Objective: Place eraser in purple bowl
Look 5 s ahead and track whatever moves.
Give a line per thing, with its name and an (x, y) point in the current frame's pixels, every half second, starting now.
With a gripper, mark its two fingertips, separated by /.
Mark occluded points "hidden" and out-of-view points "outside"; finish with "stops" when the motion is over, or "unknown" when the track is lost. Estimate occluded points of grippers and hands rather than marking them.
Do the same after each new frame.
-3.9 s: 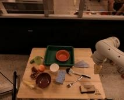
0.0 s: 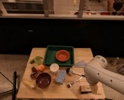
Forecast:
robot's right gripper: (93, 91)/(86, 75) (92, 92)/(84, 76) (92, 93)/(84, 77) (92, 95)/(85, 78) (91, 95)/(85, 79) (90, 94)/(84, 78) (89, 94)/(83, 79) (89, 95)/(83, 81) (88, 97)/(82, 82) (88, 99)/(82, 84) outside/(82, 85)

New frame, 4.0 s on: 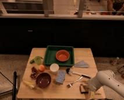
wooden eraser with black felt: (87, 89) (87, 89) (87, 89) (87, 89) (87, 89) (86, 89) (84, 87) (81, 86) (79, 85) (77, 84) (75, 82)
robot's right gripper: (88, 97)/(82, 82) (88, 99)/(82, 84) outside/(82, 85) (88, 98)/(82, 83) (88, 96)/(82, 81) (87, 92)/(83, 83) (87, 88)/(86, 86) (86, 86)/(85, 85) (83, 82)/(82, 81) (78, 81)/(75, 77) (81, 83)/(76, 76)

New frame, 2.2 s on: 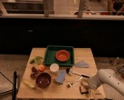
wooden eraser with black felt: (87, 89) (85, 88) (83, 87) (81, 86) (78, 84) (76, 83) (74, 82) (72, 81) (70, 80) stops
robot's right gripper: (88, 95)/(82, 81) (87, 91)/(84, 84) (87, 87)/(86, 86) (85, 85)/(84, 84) (80, 81)/(80, 80) (79, 83)/(74, 76) (78, 81)/(76, 77) (77, 81)/(73, 76) (74, 79)/(72, 76) (74, 79)/(71, 75) (73, 79)/(70, 74)

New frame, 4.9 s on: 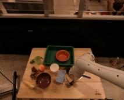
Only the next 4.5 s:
wooden eraser with black felt: (70, 80) (68, 79) (66, 79) (65, 79) (63, 79) (61, 79) (60, 79) (58, 79) (56, 78) (55, 78)
robot's right gripper: (74, 79)/(71, 75) (73, 77)/(72, 76) (72, 75)/(72, 74) (64, 74)/(64, 74) (56, 74)/(55, 73) (56, 74)/(55, 74) (55, 75)/(54, 75) (56, 76)/(55, 76) stops

